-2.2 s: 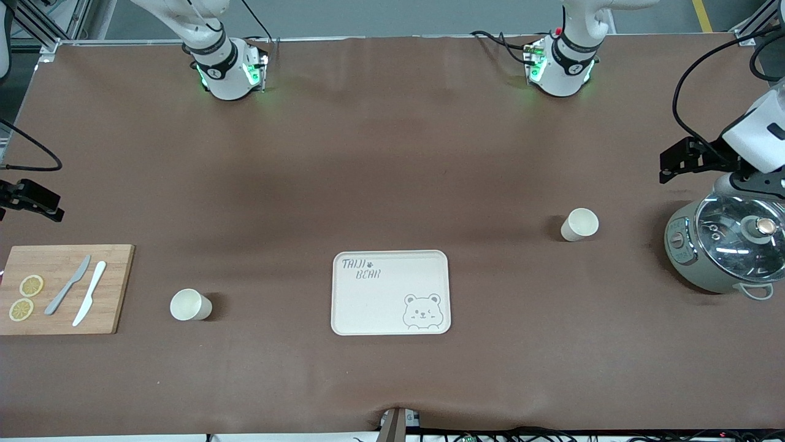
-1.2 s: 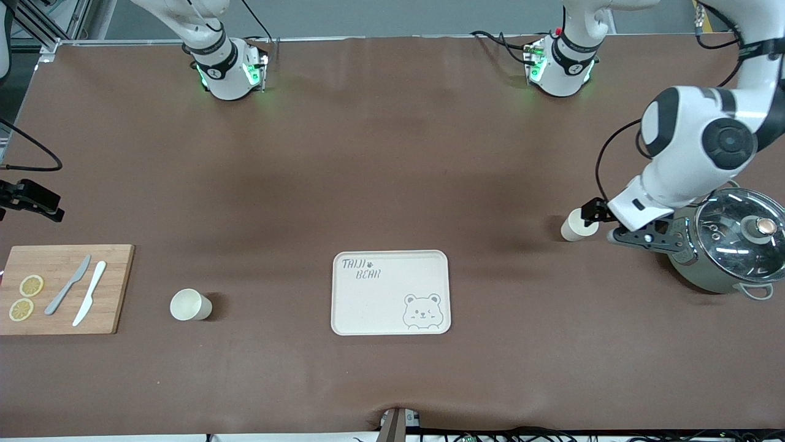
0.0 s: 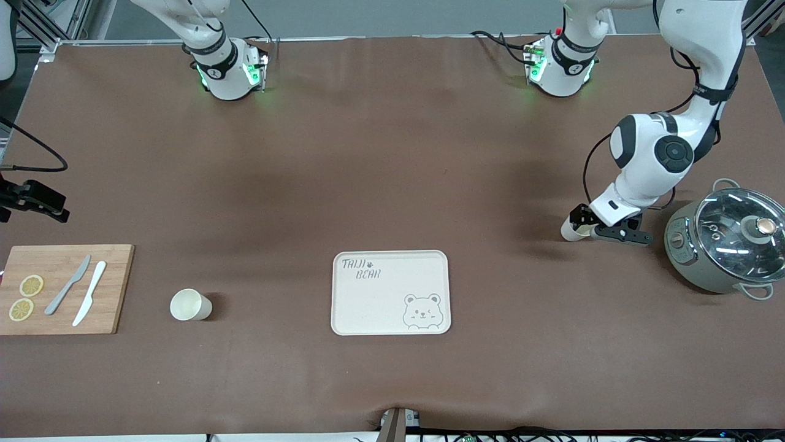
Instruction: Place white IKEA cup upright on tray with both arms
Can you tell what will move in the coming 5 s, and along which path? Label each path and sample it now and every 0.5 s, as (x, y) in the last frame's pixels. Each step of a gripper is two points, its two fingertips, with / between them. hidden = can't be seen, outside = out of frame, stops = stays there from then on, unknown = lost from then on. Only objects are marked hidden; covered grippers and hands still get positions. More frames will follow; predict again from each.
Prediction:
white cup: (579, 225) (580, 226) (582, 232) (571, 244) (522, 253) (469, 261) (437, 281) (417, 283) (410, 276) stops
robot's left gripper: (576, 228)/(609, 234) (587, 231)/(606, 234) (595, 236)/(598, 237) (587, 249)/(590, 249) (544, 254)/(547, 254) (469, 258)/(473, 258) (440, 285)/(443, 284) (431, 287)/(434, 286) (417, 275)/(420, 274) (424, 280)/(438, 276) (422, 285)/(454, 274)
robot's right gripper: (11, 218)/(65, 218) (26, 229)/(77, 228) (64, 257)/(110, 254) (103, 294)/(143, 292) (120, 313)/(156, 312) (128, 322)/(165, 320) (135, 318)/(171, 315) (148, 314)/(182, 311) (156, 313)/(189, 310) (161, 313)/(190, 310) (176, 313)/(179, 313)

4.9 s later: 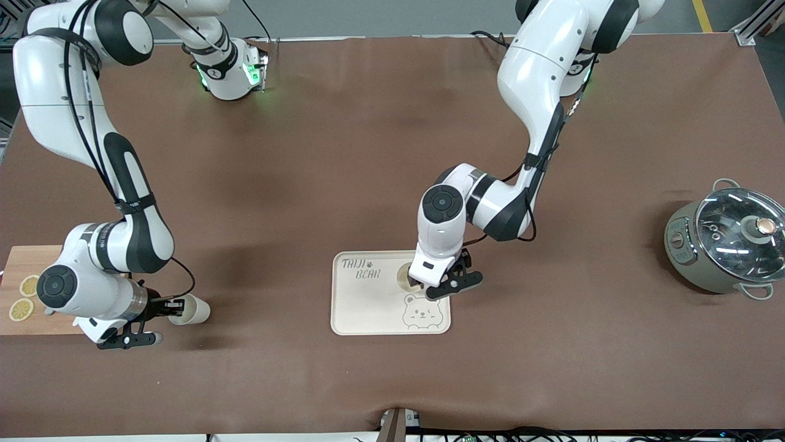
white cup: (189, 309) (198, 311) (240, 308) (294, 301) (329, 294) (352, 290) stops
robot's left gripper: (422, 285)/(454, 274) (419, 280)/(452, 269) (413, 275)/(447, 262) (546, 290)/(589, 281) (655, 266)/(698, 265) (689, 185)/(741, 192) (696, 192)/(752, 199) (683, 185)/(735, 192) (694, 180)/(748, 186) stops
robot's right gripper: (174, 313)/(181, 312) (181, 314)/(182, 313) (224, 307)/(225, 307) (297, 292)/(299, 292) (322, 288)/(324, 289) (345, 287)/(347, 288) (347, 287)/(349, 288) (346, 287)/(348, 288) (342, 285)/(355, 290) (275, 236)/(315, 251) (69, 196)/(122, 203)

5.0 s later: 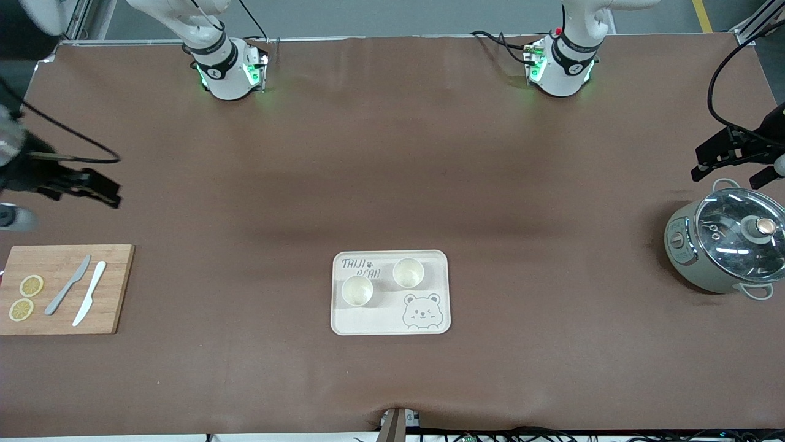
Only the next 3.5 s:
robot's left gripper: (695, 178)/(749, 185) (701, 178)/(756, 185) (698, 182)/(753, 190) (699, 181)/(754, 188) (701, 177)/(756, 185) (712, 177)/(767, 183) stops
robot's right gripper: (70, 196)/(123, 203) (6, 200)/(57, 205) (10, 201)/(61, 206) (0, 206)/(52, 211) outside/(50, 211) outside/(42, 212) stops

